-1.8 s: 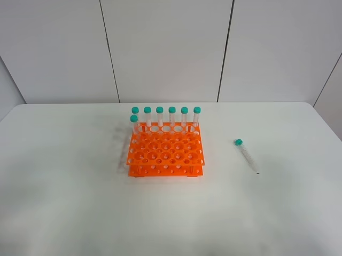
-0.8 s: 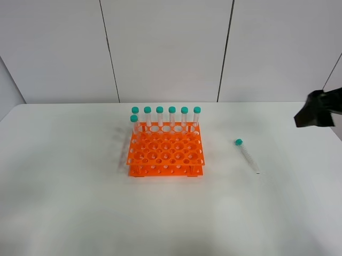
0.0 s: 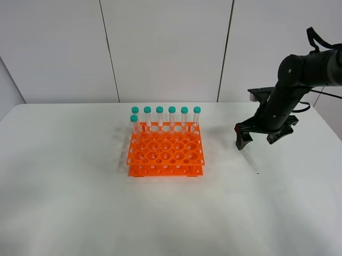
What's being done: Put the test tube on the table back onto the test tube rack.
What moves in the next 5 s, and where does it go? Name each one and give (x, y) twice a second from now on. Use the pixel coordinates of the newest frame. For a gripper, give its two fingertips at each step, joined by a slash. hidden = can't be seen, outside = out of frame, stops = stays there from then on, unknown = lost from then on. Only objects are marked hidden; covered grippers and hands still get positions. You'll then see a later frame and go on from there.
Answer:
clear test tube with green cap: (247, 156) (247, 156) (247, 156) (247, 156) (247, 156) (261, 118) (285, 123) (257, 121) (213, 137) (185, 156) (177, 154)
right gripper: (239, 150)/(270, 143) (241, 146)/(271, 139) (239, 156)/(269, 149) (243, 159)/(263, 154) (247, 161)/(257, 159) (261, 126)/(268, 123) (284, 133)/(291, 130) (261, 138)/(267, 132) (219, 154)/(224, 148) (189, 170)/(195, 165) (182, 170)/(188, 164)

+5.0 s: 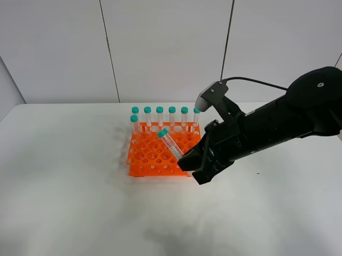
left gripper: outside outside (135, 117)/(117, 125) (158, 113)/(141, 123) (166, 121)/(150, 131) (169, 121)/(154, 131) (173, 121)/(158, 131) (171, 122)/(159, 130) stops
right gripper: (182, 170)/(188, 164) (182, 168)/(188, 162) (182, 166)/(188, 161) (181, 165)/(187, 160) (176, 165)/(183, 159) (175, 164)/(182, 158) (174, 163)/(181, 158) (169, 167)/(182, 157) (164, 170)/(183, 156) (183, 148)/(203, 139) (235, 125)/(266, 116)

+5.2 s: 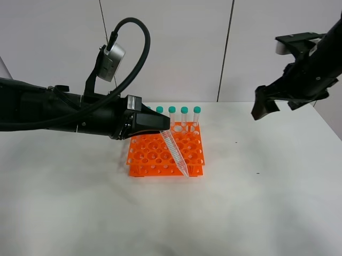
clear test tube with green cap: (174, 150) (174, 150) (174, 150) (174, 151) (174, 151) (174, 152) (168, 136) (155, 105) (125, 95) (145, 97) (146, 106)
left gripper: (169, 123)/(160, 130) (169, 123)/(160, 130) (169, 123)/(160, 130) (169, 123)/(160, 130) (169, 124)/(160, 130) (169, 124)/(160, 131) (162, 106)/(153, 114) (145, 74)/(136, 82) (124, 80)/(121, 73) (149, 82)/(143, 78) (151, 93)/(145, 88)
right gripper: (255, 119)/(292, 109) (262, 123)/(300, 113) (272, 132)/(312, 124) (292, 165)/(330, 158) (323, 203)/(341, 200) outside outside outside outside outside outside

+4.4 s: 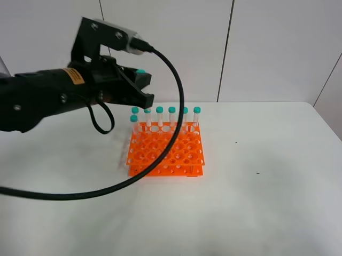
clear test tube with green cap: (145, 96) (146, 105) (147, 114) (149, 123) (147, 130) stops
left gripper: (149, 81)/(143, 76) (151, 91)/(145, 87) (153, 102)/(147, 98) (155, 112)/(148, 108) (153, 117)/(146, 114) (151, 118)/(145, 116) (151, 118)/(145, 116) (159, 125)/(149, 113) (149, 95)/(139, 83) (113, 102)/(94, 95) (70, 126)/(43, 125)

